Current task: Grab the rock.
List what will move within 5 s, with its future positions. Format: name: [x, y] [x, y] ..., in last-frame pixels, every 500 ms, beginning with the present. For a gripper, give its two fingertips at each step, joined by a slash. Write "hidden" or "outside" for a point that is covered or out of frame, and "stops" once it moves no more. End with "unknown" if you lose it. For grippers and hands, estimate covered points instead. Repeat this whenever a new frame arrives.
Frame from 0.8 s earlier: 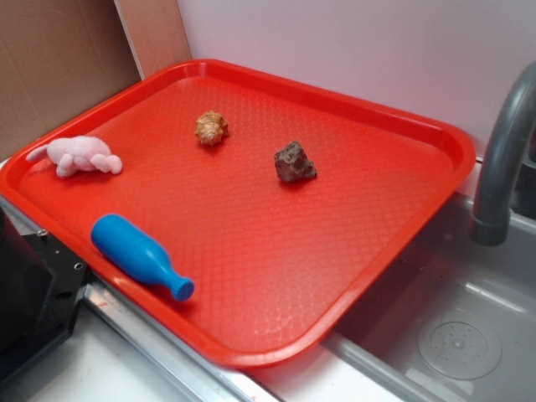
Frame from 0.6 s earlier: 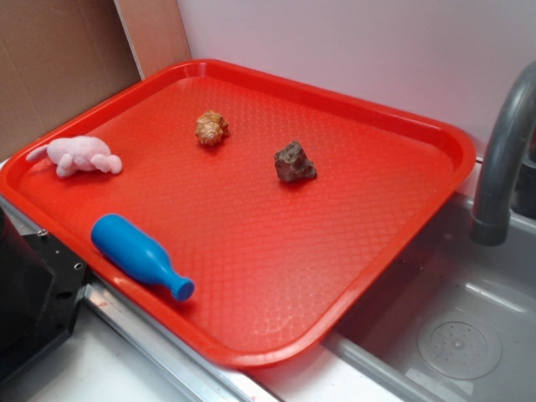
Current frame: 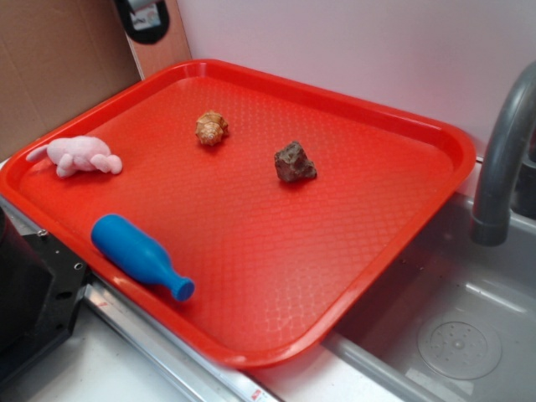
brown rock: [294, 163] [294, 163] [294, 163] [294, 163] [296, 162] [301, 162] [304, 160] [307, 158] [310, 156] [265, 107] hidden
robot's right gripper: [139, 5]/[161, 32] [255, 46]/[250, 85] [255, 46]/[251, 85] [265, 86]/[261, 125] [272, 155]/[265, 198] [286, 150]/[282, 191] [298, 139]/[297, 179] [312, 151]/[309, 190] [319, 160]/[318, 189] [277, 119]/[280, 147] outside

